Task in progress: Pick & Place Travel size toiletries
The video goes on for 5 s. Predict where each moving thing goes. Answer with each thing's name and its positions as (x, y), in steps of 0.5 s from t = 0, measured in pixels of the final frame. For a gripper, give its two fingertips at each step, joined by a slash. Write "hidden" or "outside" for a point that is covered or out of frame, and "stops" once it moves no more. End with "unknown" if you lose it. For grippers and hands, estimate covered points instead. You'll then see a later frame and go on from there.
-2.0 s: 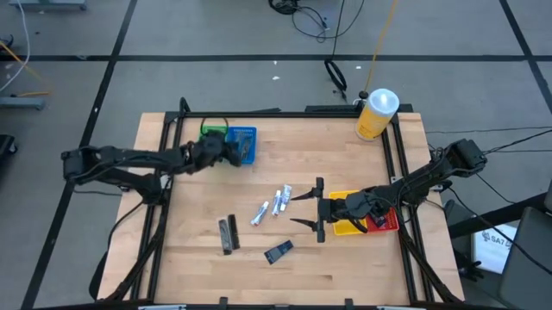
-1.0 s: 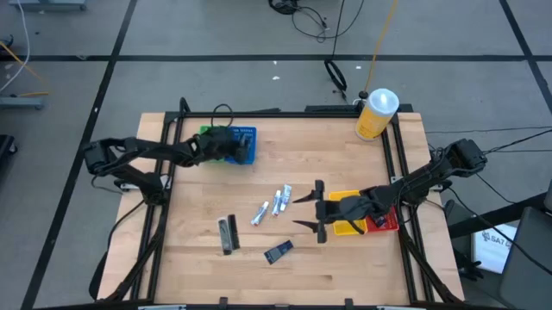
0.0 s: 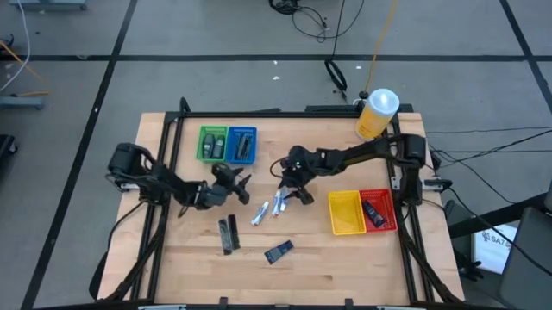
white toothpaste tube: (284, 198) (283, 200) (288, 195) (292, 192) (292, 192) (309, 194) (344, 208) (340, 211) stops
robot's right gripper: (282, 198)/(277, 189) (285, 198)/(283, 194) (285, 186)/(285, 186) (288, 195)/(285, 188) (291, 198)/(287, 190) (282, 181)/(282, 178) (328, 202)/(331, 201) (338, 207)/(343, 207) (332, 198)/(339, 197) (290, 195)/(293, 189) (271, 197)/(277, 189)

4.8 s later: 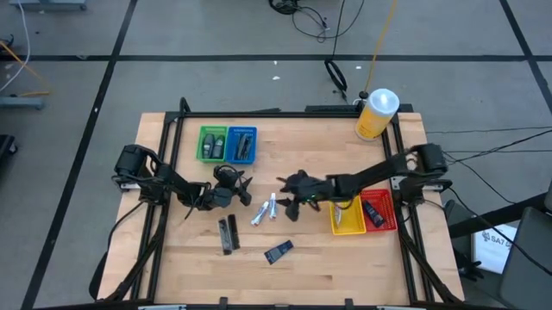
white toothpaste tube: (273, 206) (272, 208) (274, 208) (282, 204) (290, 201) hidden hidden hidden (342, 212) hidden hidden
robot's right gripper: (275, 201)/(279, 191) (272, 201)/(277, 195) (268, 212)/(271, 203) (270, 216)/(272, 207) (284, 205)/(285, 205) (349, 213)/(350, 213) (347, 216)/(348, 216) (343, 213)/(348, 211) (298, 211)/(298, 206) (287, 242)/(282, 230) (291, 253)/(283, 241)

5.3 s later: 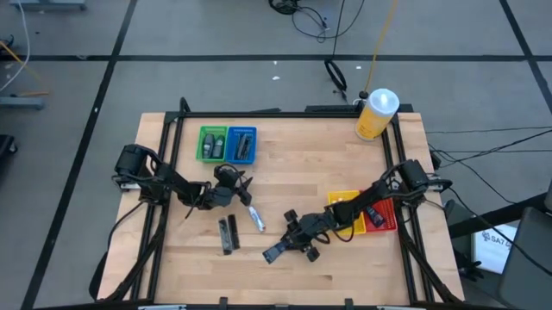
white toothpaste tube: (256, 219) (256, 219) (256, 219) (256, 219) (256, 219) (256, 219) (256, 218) (257, 214) (263, 209) (264, 209) (274, 210)
dark blue tube: (276, 251) (291, 227) hidden hidden hidden (369, 215) stops
robot's right gripper: (285, 250)/(280, 241) (299, 231)/(299, 224) (377, 227)/(384, 225) (382, 209)/(389, 207) (387, 207)/(398, 204) (312, 203)/(317, 195) (259, 219)/(260, 208) (256, 223)/(258, 211) (257, 219)/(260, 207) (264, 214)/(270, 201) (267, 212)/(268, 207)

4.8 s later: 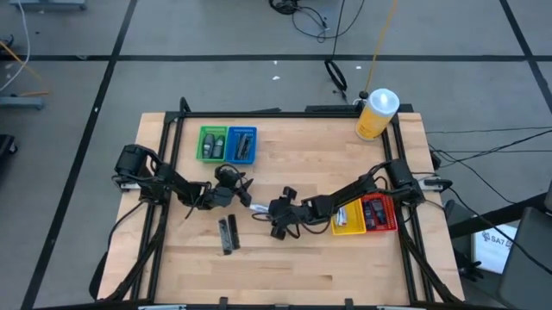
white toothpaste tube: (262, 209) (291, 210) (319, 212) (348, 213) stops
grey wrapped comb: (225, 237) (225, 237) (225, 237) (225, 237) (225, 237) (225, 237) (225, 237) (225, 237) (235, 238) (260, 222) (263, 213)
black comb: (234, 232) (234, 232) (234, 232) (234, 232) (234, 232) (234, 232) (234, 232) (234, 232) (243, 232) (268, 219) (281, 202)
robot's left gripper: (247, 173)/(253, 179) (247, 173)/(253, 179) (247, 173)/(253, 179) (247, 173)/(253, 179) (247, 173)/(253, 179) (249, 176)/(255, 183) (232, 182)/(234, 193) (216, 218)/(211, 228) (232, 220)/(224, 236) (252, 209)/(251, 224) (256, 197)/(259, 206)
robot's right gripper: (267, 213)/(271, 204) (277, 214)/(277, 214) (354, 210)/(354, 210) (354, 215)/(355, 214) (350, 215)/(355, 212) (314, 198)/(315, 192) (278, 198)/(278, 192) (263, 206)/(263, 200) (263, 208)/(263, 202) (268, 207)/(268, 201) (276, 203)/(275, 197)

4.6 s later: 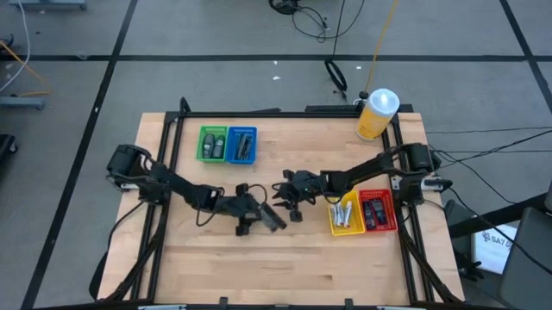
grey wrapped comb: (266, 218) (262, 211) (262, 211) (262, 212) (259, 212) (258, 214) (259, 211) (253, 173) (239, 132) (241, 146) (241, 146)
black comb: (273, 215) (283, 199) stops
robot's left gripper: (254, 207)/(254, 220) (257, 197)/(259, 206) (257, 202)/(252, 217) (255, 211)/(252, 219) (256, 209)/(255, 215) (257, 211)/(256, 212) (258, 212)/(258, 212) (253, 177)/(253, 177) (238, 129)/(238, 129) (237, 139)/(240, 140) (261, 160)/(263, 168)
robot's right gripper: (272, 205)/(271, 199) (276, 203)/(276, 197) (278, 203)/(277, 197) (278, 203)/(277, 197) (278, 203)/(278, 197) (278, 203)/(278, 197) (279, 203)/(278, 197) (279, 203)/(278, 198) (279, 203)/(278, 197) (279, 203)/(278, 198) (284, 205)/(283, 197)

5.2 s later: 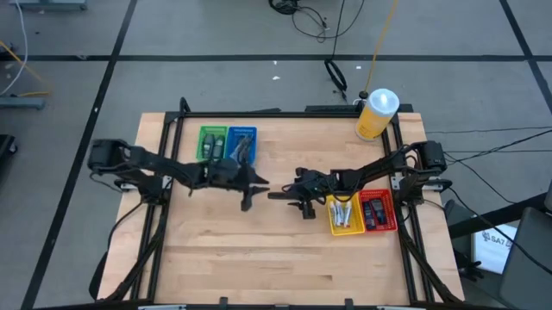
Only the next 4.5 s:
black comb: (285, 195) (284, 195) (283, 195) (283, 195) (283, 193) (284, 192) (286, 191) (288, 191) (289, 190) (283, 181)
robot's left gripper: (269, 182)/(269, 187) (274, 181)/(274, 182) (274, 188)/(274, 188) (279, 190)/(279, 191) (277, 193)/(275, 199) (276, 189)/(275, 204) (271, 199)/(270, 204) (271, 201)/(271, 201) (274, 202)/(274, 202) (271, 187)/(270, 194)
robot's right gripper: (287, 203)/(285, 192) (290, 198)/(290, 187) (289, 200)/(288, 190) (291, 196)/(291, 192) (287, 194)/(287, 192) (284, 188)/(284, 186) (299, 185)/(301, 180) (294, 191)/(298, 184) (294, 189)/(297, 185) (287, 180)/(287, 180)

